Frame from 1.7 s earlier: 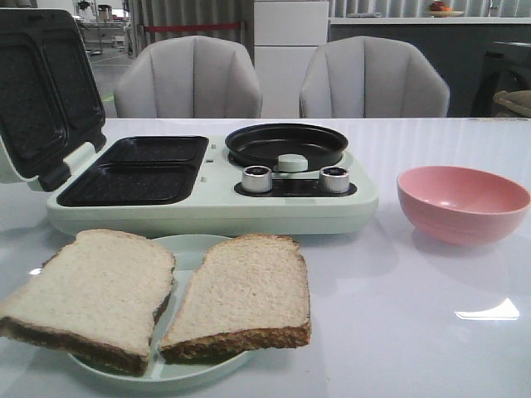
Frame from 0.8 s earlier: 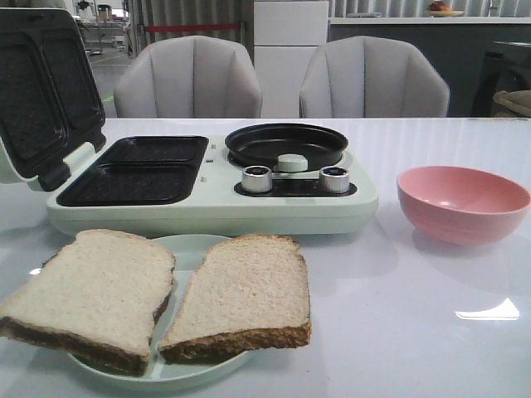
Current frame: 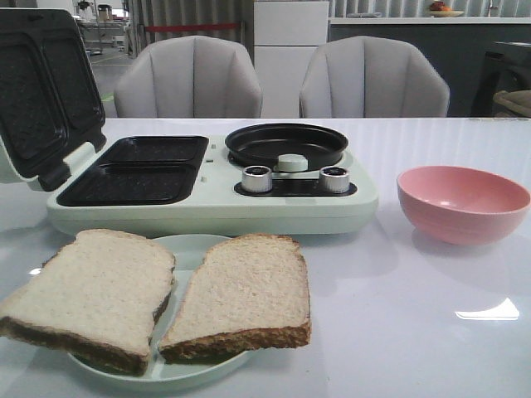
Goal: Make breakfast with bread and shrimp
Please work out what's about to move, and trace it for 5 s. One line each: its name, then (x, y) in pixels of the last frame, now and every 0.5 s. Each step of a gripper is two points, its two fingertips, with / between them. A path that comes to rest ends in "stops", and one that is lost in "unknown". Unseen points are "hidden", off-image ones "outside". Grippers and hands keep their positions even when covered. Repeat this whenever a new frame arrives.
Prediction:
bread slice: (90, 298) (90, 298) (90, 298) (90, 298) (90, 298) (90, 298) (97, 297) (98, 279) (109, 164) (126, 108) (141, 87)
robot's left gripper: outside outside outside outside outside (48, 278)/outside (72, 298)/(23, 362) (62, 280)/(42, 309) (53, 138)/(40, 167) (86, 51)/(82, 75) (122, 69)/(120, 87)

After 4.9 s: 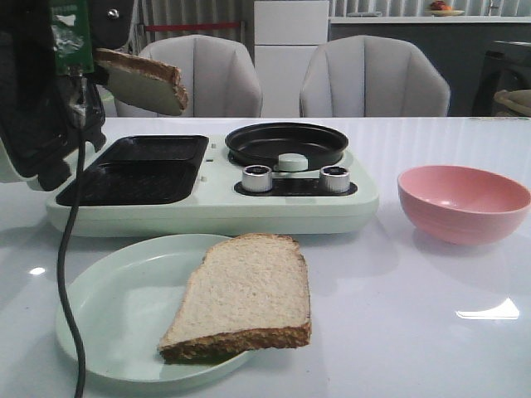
bread slice: (139, 81) (149, 107) (157, 130) (157, 138) (156, 143) stops
robot's left gripper: (113, 63)/(110, 82) (149, 102)/(148, 117) (142, 127)/(141, 143) (139, 126)/(139, 164) (124, 85)/(137, 129) outside/(90, 12) outside outside stops

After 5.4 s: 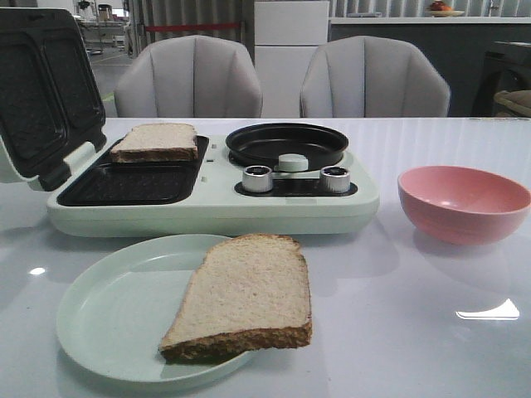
bread slice: (242, 298) (242, 298) (242, 298) (242, 298) (243, 298) (254, 257) (187, 139) (150, 132) (122, 146) (143, 170) (143, 170)
robot's right gripper: outside (411, 171)/(463, 197) (313, 214)/(352, 243) (285, 235)/(325, 259) (267, 271)/(298, 289) (268, 216)/(289, 229) (199, 83)/(218, 99) (133, 76)/(151, 88) (120, 99)/(157, 119) (147, 113)/(185, 126) (217, 80)/(254, 85)

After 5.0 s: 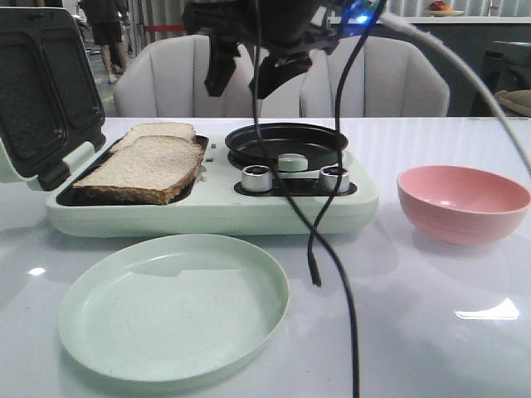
robot's right gripper: (210, 86)/(248, 91) (340, 31)/(381, 36) outside outside outside stops

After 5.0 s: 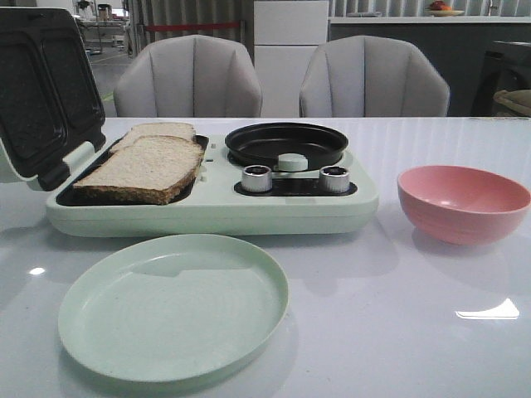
mint green sandwich maker lid: (43, 96) (56, 93) (107, 121) (131, 144) (134, 148) stops
robot's left gripper: outside (5, 51)/(17, 24) (126, 66)/(140, 44) (180, 117)/(209, 102) (172, 112)/(211, 99) outside outside outside outside stops

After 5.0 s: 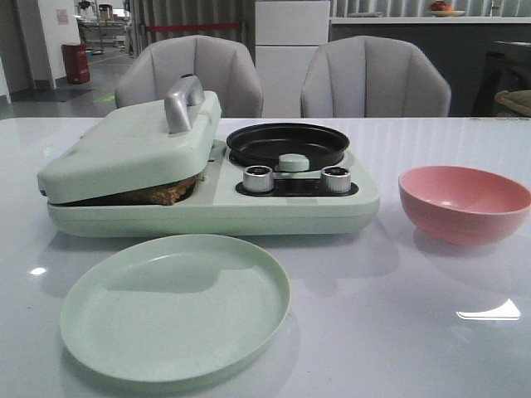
pink bowl: (464, 204) (464, 204) (464, 204) (464, 203) (454, 179) (396, 89) (329, 38) (295, 64) (289, 67) (303, 53) (351, 46)
shrimp: hidden hidden hidden hidden hidden hidden (326, 65) (303, 96) (290, 120) (283, 139) (279, 151)
robot's right gripper: outside outside (528, 143)/outside (492, 190)/(529, 200) (490, 202)/(506, 207) (406, 93)/(420, 96) (360, 34)/(374, 36) (315, 43)/(328, 36) (292, 18)/(301, 3) (299, 11)/(312, 0) (376, 51)/(391, 52)

